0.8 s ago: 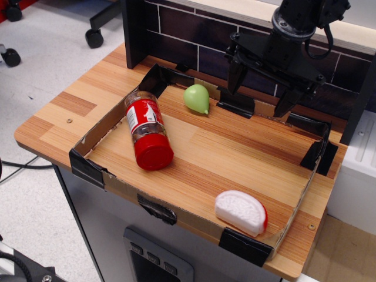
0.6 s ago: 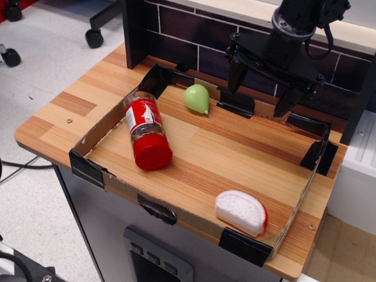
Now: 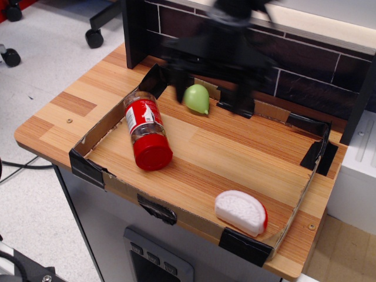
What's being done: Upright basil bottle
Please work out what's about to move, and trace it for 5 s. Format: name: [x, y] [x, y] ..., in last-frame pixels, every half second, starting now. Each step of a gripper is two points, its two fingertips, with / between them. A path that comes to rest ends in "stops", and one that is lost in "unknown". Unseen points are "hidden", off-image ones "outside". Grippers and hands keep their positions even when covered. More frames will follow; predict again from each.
red-capped basil bottle: [147, 130] [147, 130] [147, 130] [147, 130] [147, 130] [146, 130] [147, 126] [148, 121] [146, 121] [145, 120] [143, 120]
black robot gripper: [179, 102]/[236, 113] [126, 130]/[183, 133] [126, 145]/[180, 145] [126, 159]/[177, 156] [127, 165]/[176, 162] [128, 172]/[175, 169] [127, 160]/[176, 156] [126, 142]/[177, 138] [123, 122]/[174, 115] [122, 96]/[176, 89] [123, 66]/[180, 60]

